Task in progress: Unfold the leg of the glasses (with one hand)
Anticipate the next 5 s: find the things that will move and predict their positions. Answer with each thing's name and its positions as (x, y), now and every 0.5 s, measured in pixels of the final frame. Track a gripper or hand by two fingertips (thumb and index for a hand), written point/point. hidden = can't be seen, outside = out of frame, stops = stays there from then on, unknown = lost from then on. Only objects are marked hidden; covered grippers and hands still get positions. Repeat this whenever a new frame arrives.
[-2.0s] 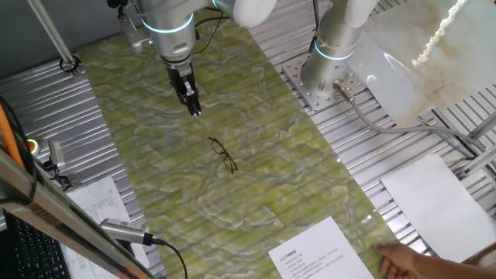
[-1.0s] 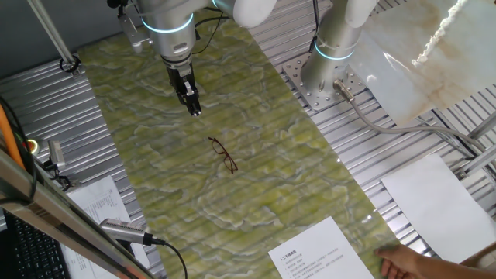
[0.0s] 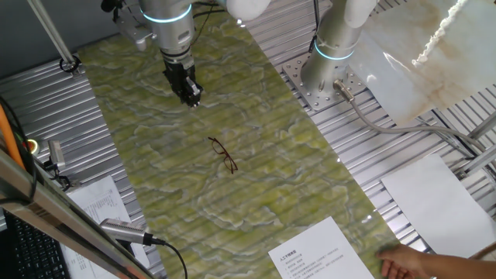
gripper: (193, 110)/(181, 100) (188, 108)/(188, 107) (189, 109)/(189, 109) (189, 110)/(189, 110) (193, 117)/(193, 117) (197, 121)/(197, 121) (201, 124)/(201, 124) (202, 124)/(202, 124) (203, 125)/(203, 125) (207, 128)/(201, 131) (209, 130)/(204, 133)

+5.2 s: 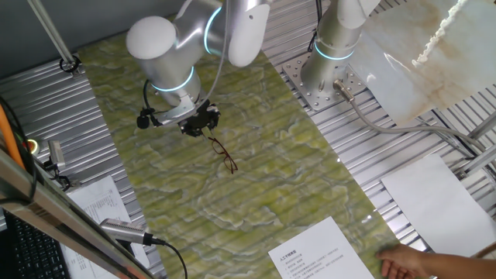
human hand: (377, 255)/(384, 277) (377, 255)/(384, 277) (377, 255)/(384, 277) (377, 255)/(384, 277) (377, 255)/(384, 277) (377, 255)/(384, 277) (377, 255)/(384, 277) (377, 255)/(384, 277) (377, 255)/(384, 277) (377, 255)/(384, 277) (375, 246)/(374, 263)
gripper: (210, 133)/(204, 136) (209, 135)/(208, 136) (208, 135)/(208, 135) (208, 135)/(208, 135) (210, 134)/(205, 137) (211, 136)/(206, 139) (214, 140)/(209, 144) stops

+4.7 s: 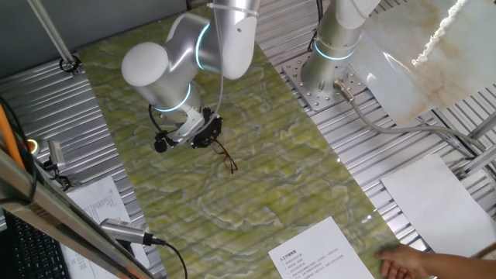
human hand: (377, 255)/(384, 277) (374, 239)/(368, 253) stops

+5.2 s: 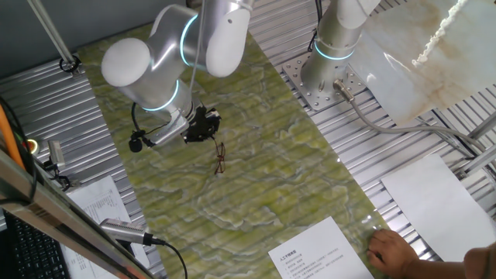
brown-framed glasses: (220, 157) (219, 158) (219, 159) (219, 160) (217, 163) (215, 167) (213, 170) stops
gripper: (213, 137)/(212, 137) (211, 137)/(211, 137) (210, 137)/(209, 138) (209, 138)/(209, 138) (209, 138)/(208, 139) (211, 136)/(208, 138) (214, 134)/(203, 141) (217, 130)/(206, 136) (220, 123)/(208, 127) (217, 124)/(214, 124) (215, 131)/(215, 131)

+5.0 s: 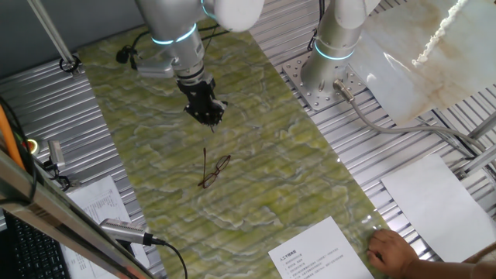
gripper: (215, 131)/(215, 131) (212, 135)/(212, 135) (212, 135)/(212, 135) (211, 139)/(211, 139) (208, 153)/(208, 153) (209, 152)/(209, 152) (207, 152)/(207, 152) (202, 156)/(202, 156) (201, 157)/(201, 157) stops

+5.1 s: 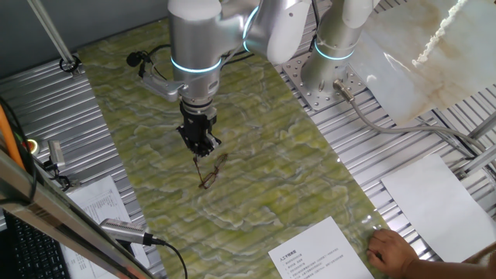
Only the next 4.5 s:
gripper: (199, 160)/(199, 160) (199, 160)/(199, 160) (199, 160)/(199, 160) (202, 158)/(202, 158) (202, 156)/(202, 156) (202, 154)/(202, 154) (205, 145)/(205, 145) (207, 138)/(207, 138) stops

